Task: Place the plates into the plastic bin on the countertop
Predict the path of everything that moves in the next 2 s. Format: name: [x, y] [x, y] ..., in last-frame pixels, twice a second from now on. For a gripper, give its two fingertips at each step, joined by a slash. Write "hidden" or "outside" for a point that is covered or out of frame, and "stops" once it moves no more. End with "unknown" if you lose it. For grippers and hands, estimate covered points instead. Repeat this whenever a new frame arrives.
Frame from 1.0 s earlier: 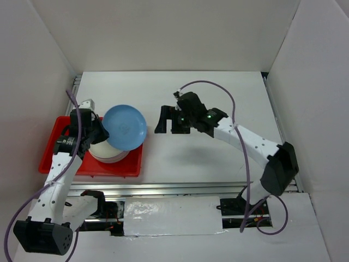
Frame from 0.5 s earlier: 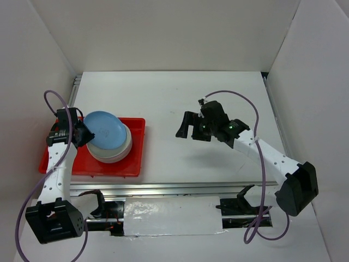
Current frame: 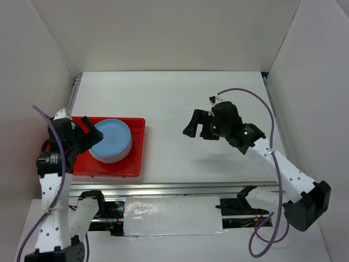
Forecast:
robot's left gripper: [84, 144]/[101, 133] [80, 143]/[99, 135] [61, 158]/[84, 149] [67, 165]/[89, 156] [67, 165]/[89, 156]
robot's right gripper: [184, 131]/[200, 134] [210, 133]/[229, 134] [260, 141]/[280, 145] [280, 157]/[299, 159] [270, 158]/[289, 159]

